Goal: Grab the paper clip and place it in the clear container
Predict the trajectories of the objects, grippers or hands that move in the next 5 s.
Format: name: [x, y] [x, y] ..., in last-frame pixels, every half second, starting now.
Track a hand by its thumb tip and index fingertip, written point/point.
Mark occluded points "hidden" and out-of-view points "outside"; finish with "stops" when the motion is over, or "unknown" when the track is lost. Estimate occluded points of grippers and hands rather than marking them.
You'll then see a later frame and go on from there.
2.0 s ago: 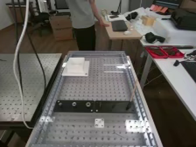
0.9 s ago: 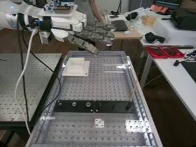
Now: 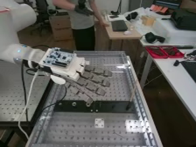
five-fingered robot hand: [91, 70]/[112, 74] [92, 96]/[108, 102] [93, 111]/[104, 118] [97, 115]/[106, 119] [100, 119]/[108, 121] [104, 121]/[110, 122] [105, 121]/[111, 122] [107, 121]/[112, 120] stops
human hand (black glove) on the left: [89, 10]/[93, 13] [91, 17]/[95, 20] [93, 20]/[98, 24] [95, 22]/[100, 26] [97, 24]/[102, 27] [98, 25]/[102, 29] stops

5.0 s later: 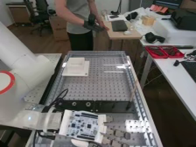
five-fingered robot hand: [108, 119]/[112, 119] [109, 122]/[113, 122] [110, 122]/[113, 123] [106, 101]/[109, 100] [105, 79]/[107, 78] [111, 57]/[114, 56] [117, 42]/[120, 41] [123, 55]/[125, 53] [120, 56]/[125, 53] [118, 54]/[125, 53] [113, 40]/[123, 38]
human hand (black glove) on the left: [99, 26]/[104, 30] [100, 27]/[104, 31] [100, 27]/[104, 31] [100, 17]/[103, 19] [100, 9]/[102, 9] [102, 9]/[105, 9] [105, 9]/[107, 10] [106, 13]/[108, 13] [105, 13]/[108, 14] [103, 6]/[107, 7] outside
human hand (bare) on the right: [102, 30]/[109, 29] [102, 30]/[109, 29] [102, 30]/[109, 29] [102, 30]/[109, 29] [101, 30]/[109, 29] [101, 29]/[109, 29] [101, 29]/[109, 29] [101, 29]/[109, 29] [101, 29]/[109, 29] [107, 27]/[114, 26] [109, 26]/[116, 25]

